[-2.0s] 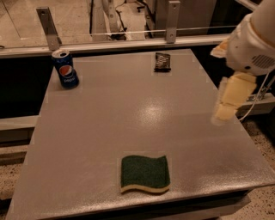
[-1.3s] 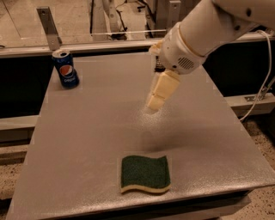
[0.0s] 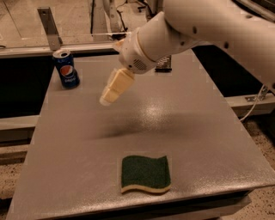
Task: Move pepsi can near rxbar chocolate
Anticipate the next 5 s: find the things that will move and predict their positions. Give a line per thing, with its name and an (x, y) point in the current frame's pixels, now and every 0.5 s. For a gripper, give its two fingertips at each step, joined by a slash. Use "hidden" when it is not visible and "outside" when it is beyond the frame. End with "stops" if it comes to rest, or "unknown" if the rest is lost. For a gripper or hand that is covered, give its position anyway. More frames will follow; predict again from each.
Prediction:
blue pepsi can: (66, 69) (66, 69) (66, 69) (66, 69) (64, 70) (64, 70) (72, 69) (86, 66) (108, 63) (122, 58) (136, 54)
robot gripper: (104, 102)/(115, 46) (81, 95)/(96, 46) (65, 91)/(84, 48) (54, 88)/(75, 51) (50, 82)/(67, 55) (49, 75)/(61, 58) (57, 71)/(68, 57) (71, 69)/(83, 55) (94, 67)/(105, 52) (108, 62)/(119, 47) (122, 57)/(134, 43)

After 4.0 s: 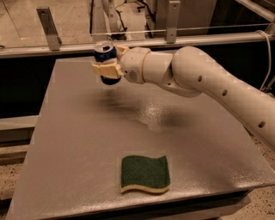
blue pepsi can: (108, 63) (122, 58) (136, 54) (155, 52) (168, 52) (176, 54) (177, 57) (178, 59) (180, 61) stops
robot gripper: (94, 67)/(105, 52) (108, 62)/(119, 47) (122, 57)/(134, 43) (142, 55)/(153, 42) (155, 54)/(166, 43) (163, 55)/(175, 44) (164, 57)/(176, 47) (164, 59)/(179, 48) (162, 64)/(186, 48) (162, 67)/(195, 47) (165, 69)/(208, 44)

